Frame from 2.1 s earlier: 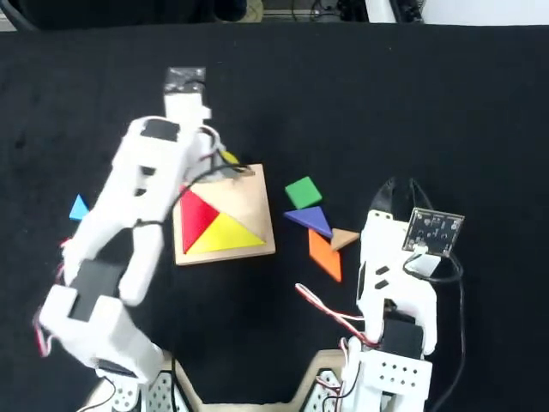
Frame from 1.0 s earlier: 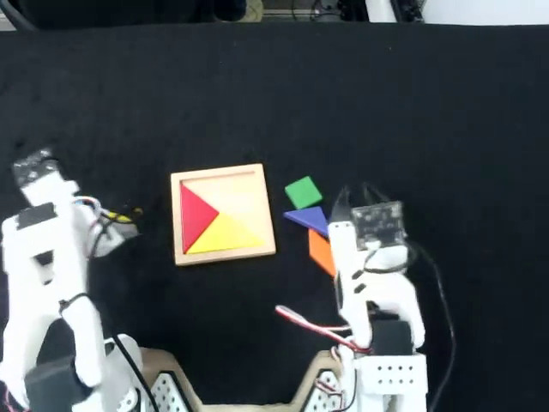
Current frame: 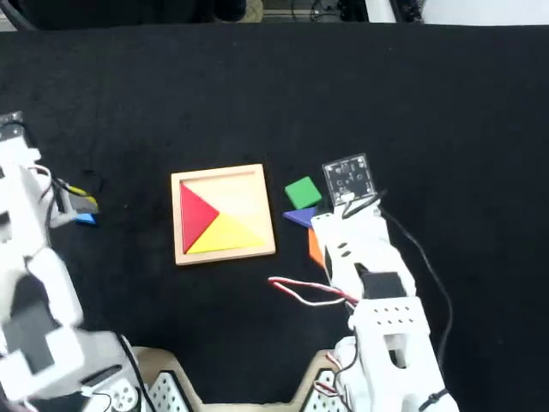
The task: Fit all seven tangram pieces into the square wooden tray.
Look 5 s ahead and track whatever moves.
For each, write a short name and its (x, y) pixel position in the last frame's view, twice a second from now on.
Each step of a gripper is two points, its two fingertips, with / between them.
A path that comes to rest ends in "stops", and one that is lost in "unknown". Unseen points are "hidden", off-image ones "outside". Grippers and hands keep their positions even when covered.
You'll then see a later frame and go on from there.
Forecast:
small blue triangle: (82, 212) (82, 212) (91, 208) (122, 188) (122, 189) (123, 188) (123, 186) (120, 186) (119, 185) (144, 175) (175, 163)
left gripper: (41, 199)/(67, 199) (46, 191)/(66, 204) (59, 189)/(78, 205) (101, 177)/(119, 194) (107, 175)/(126, 192) (115, 178)/(131, 193) (116, 178)/(129, 192) (113, 178)/(124, 195) (113, 176)/(124, 194) (139, 166)/(148, 184) (171, 154)/(178, 172)
right gripper: (324, 197)/(342, 192) (325, 198)/(343, 195) (325, 198)/(343, 195) (325, 198)/(343, 195) (321, 203)/(339, 197) (321, 203)/(339, 197) (321, 203)/(339, 197) (321, 203)/(339, 197) (321, 203)/(339, 197) (328, 199)/(346, 194) (336, 195)/(354, 191)

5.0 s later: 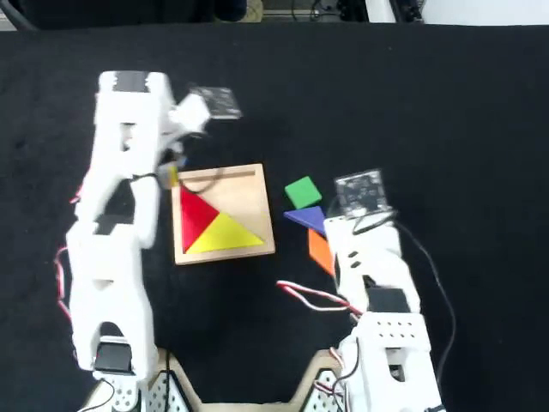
small blue triangle: (175, 163) hidden hidden (214, 193) (208, 192) (197, 183) stops
left gripper: (171, 154)/(178, 172) (190, 166)/(196, 183) (206, 175)/(210, 193) (207, 176)/(213, 193) (212, 175)/(217, 189) (195, 169)/(200, 182) (193, 150)/(199, 161) (136, 114)/(145, 120) (95, 131)/(105, 132) (92, 189)/(100, 187) (103, 207)/(112, 204)
right gripper: (336, 195)/(354, 191) (349, 188)/(367, 185) (359, 182)/(377, 181) (359, 183)/(377, 181) (358, 183)/(376, 181) (353, 185)/(371, 182) (353, 185)/(371, 182) (353, 185)/(371, 182) (337, 185)/(356, 180) (311, 185)/(329, 176) (294, 194)/(316, 182)

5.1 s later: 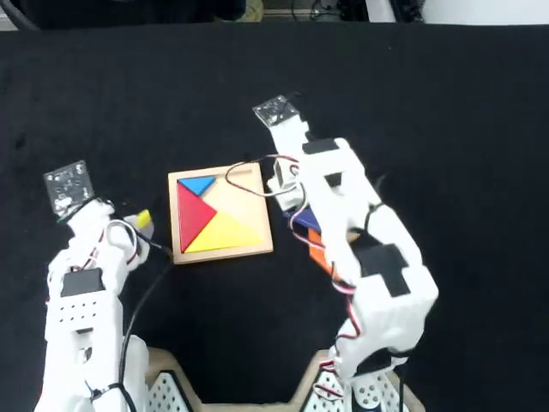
green square: hidden (303, 192) hidden hidden hidden hidden (222, 197) (213, 199) stops
square wooden tray: (219, 213) (219, 213) (219, 213) (219, 213) (219, 213) (219, 213) (219, 213) (211, 218) stops
large yellow triangle: (221, 235) (221, 235) (221, 235) (221, 235) (221, 235) (221, 235) (221, 235) (213, 239) stops
left gripper: (106, 209)/(115, 205) (118, 209)/(126, 206) stops
right gripper: (292, 196)/(314, 184) (293, 198)/(313, 186) (253, 200)/(272, 186) (214, 201)/(232, 186) (212, 203)/(231, 187) (210, 205)/(230, 188) (233, 188)/(245, 175) (226, 195)/(236, 185) (266, 173)/(277, 162) (305, 212)/(318, 198) (307, 222)/(322, 207)

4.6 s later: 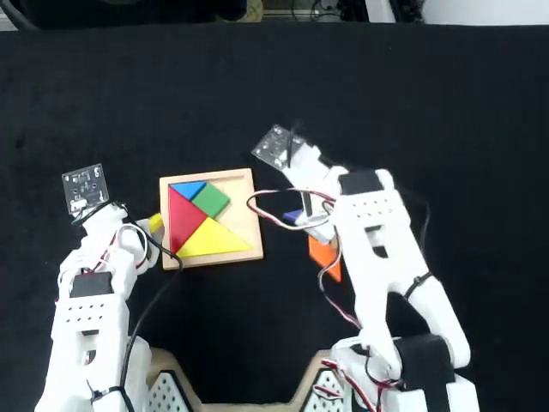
purple triangle: (311, 220) hidden hidden (305, 212) (305, 213) (305, 213) (300, 207) (280, 199) (252, 191) (238, 187) (236, 188)
right gripper: (312, 223)/(326, 209) (306, 222)/(320, 206) (299, 221)/(315, 203) (298, 218)/(313, 201) (298, 219)/(312, 202) (298, 219)/(311, 203) (294, 213)/(307, 196) (274, 204)/(287, 188) (246, 198)/(259, 182) (231, 193)/(245, 177) (229, 192)/(242, 178)

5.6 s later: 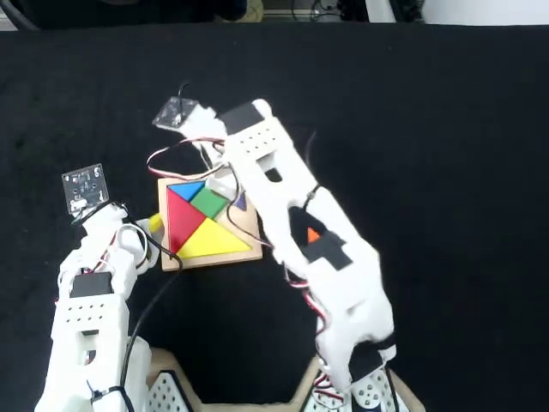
right gripper: (224, 192)/(236, 179) (213, 215)/(223, 204) (215, 221)/(225, 210) (206, 207)/(215, 197) (262, 191)/(273, 181) (321, 220)/(335, 208) (335, 240)/(352, 226) (330, 241)/(347, 225) (332, 238)/(349, 222) (340, 231)/(357, 216) (351, 222)/(368, 208)

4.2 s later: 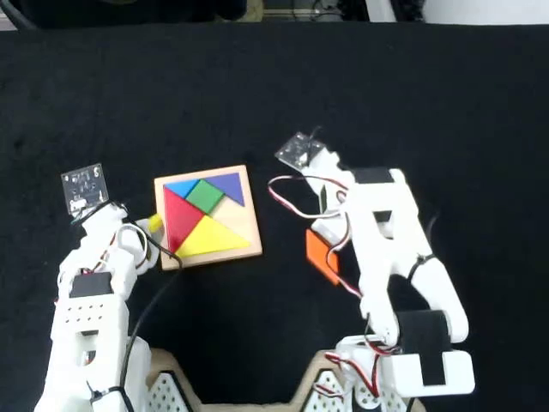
left gripper: (118, 209)/(126, 206) (118, 209)/(126, 206) (118, 209)/(126, 206) (118, 209)/(126, 206) (118, 209)/(126, 206) (118, 209)/(126, 206) (118, 209)/(126, 206) (118, 209)/(126, 206) (109, 211)/(118, 208) (93, 216)/(102, 212) (89, 218)/(98, 215)
right gripper: (333, 237)/(350, 221) (344, 228)/(361, 213) (352, 221)/(369, 207) (346, 222)/(363, 208) (340, 222)/(358, 209) (336, 222)/(353, 209) (336, 220)/(353, 207) (320, 215)/(337, 203) (280, 210)/(297, 199) (240, 212)/(257, 204) (220, 212)/(238, 207)

